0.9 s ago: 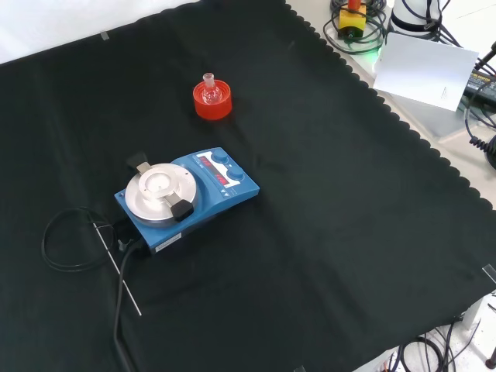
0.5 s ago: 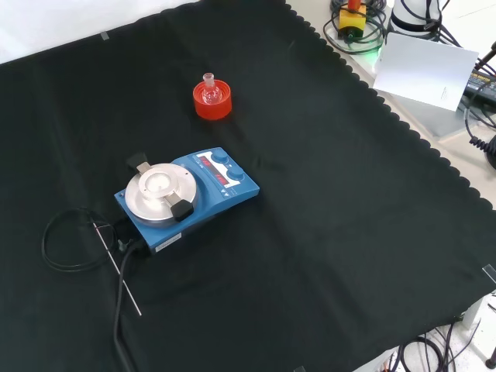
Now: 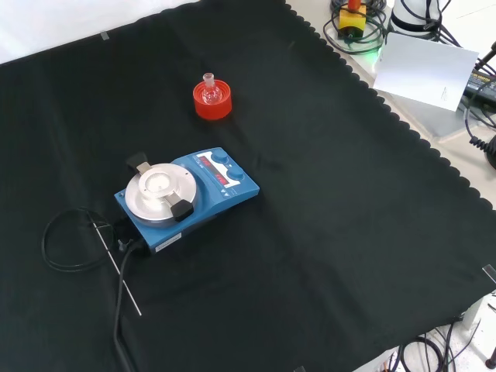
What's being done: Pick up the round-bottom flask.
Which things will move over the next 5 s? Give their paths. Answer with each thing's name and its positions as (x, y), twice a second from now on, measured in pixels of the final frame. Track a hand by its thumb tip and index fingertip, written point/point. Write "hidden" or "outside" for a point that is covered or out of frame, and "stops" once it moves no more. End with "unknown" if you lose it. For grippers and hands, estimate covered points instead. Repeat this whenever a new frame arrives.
white five-fingered robot hand: outside outside outside outside outside (219, 47)/(180, 36) (217, 49)/(179, 37) (216, 60)/(179, 50) (217, 75)/(183, 68) (217, 79)/(185, 73) (218, 82)/(187, 77)

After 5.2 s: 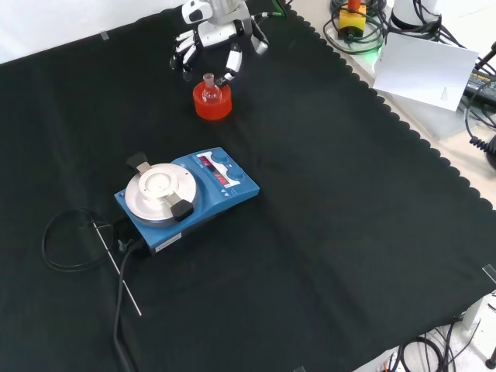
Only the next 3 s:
glass round-bottom flask: (211, 91) (210, 91) (210, 91) (209, 89) (207, 85) (204, 81) (201, 77)
white five-fingered robot hand: (218, 84)/(188, 79) (216, 85)/(191, 80) (214, 86)/(193, 80) (216, 84)/(193, 76) (217, 81)/(194, 74) (214, 76)/(190, 70) (212, 73)/(187, 69)

